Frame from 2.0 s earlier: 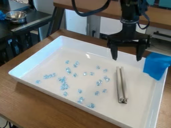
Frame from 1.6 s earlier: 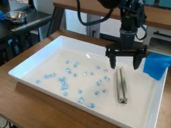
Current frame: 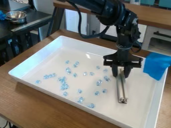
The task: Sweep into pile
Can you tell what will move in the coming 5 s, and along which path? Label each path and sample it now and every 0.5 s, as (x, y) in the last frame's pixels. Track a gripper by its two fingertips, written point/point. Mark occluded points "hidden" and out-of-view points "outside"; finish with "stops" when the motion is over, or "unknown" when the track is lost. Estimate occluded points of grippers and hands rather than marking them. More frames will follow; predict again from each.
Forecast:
silver metal bar: (122, 84) (118, 83) (106, 78) (86, 76) (65, 73) (48, 71) (45, 68) (88, 63) (114, 77) (119, 91) (109, 95)
blue crystal beads: (76, 81) (76, 81) (73, 80) (65, 80) (56, 80) (48, 81) (41, 83) stops
black robot gripper: (115, 77)/(126, 78) (114, 76)/(123, 77) (103, 72)/(112, 72) (82, 70)/(91, 70) (61, 68)/(71, 67) (44, 66)/(53, 65) (40, 64)/(49, 61) (83, 58)/(93, 56) (108, 71)/(118, 70) (113, 83)/(123, 83) (105, 87)/(116, 88)

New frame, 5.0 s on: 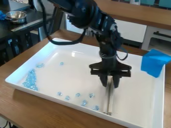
silver metal bar: (109, 95) (96, 90) (79, 85) (62, 79) (57, 71) (71, 57) (85, 44) (87, 52) (84, 60) (65, 58) (54, 64)
blue crystal beads: (41, 83) (40, 82) (37, 81) (34, 79) (32, 78) (31, 77) stops
black robot gripper: (105, 87)/(116, 88) (94, 83)/(104, 85) (79, 77)/(89, 79) (64, 71)/(73, 74) (59, 64)/(68, 66) (70, 53)/(79, 53) (81, 42)/(90, 41) (79, 50)/(87, 48) (74, 57)/(81, 55) (56, 56)/(64, 53) (46, 61)/(54, 58)

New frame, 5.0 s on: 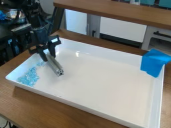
silver metal bar: (54, 64) (57, 66) (71, 50) (67, 63) (54, 70) (44, 77) (60, 71) (70, 74) (67, 79) (61, 78) (43, 74)
black robot gripper: (46, 61)/(54, 58) (49, 63)/(57, 59) (61, 49)/(69, 45) (58, 60)/(66, 57) (47, 68)/(55, 64) (37, 73)/(47, 70) (54, 66)/(64, 64) (67, 67)/(76, 67) (66, 71)/(75, 72) (60, 69)/(69, 70) (42, 65)/(52, 67)

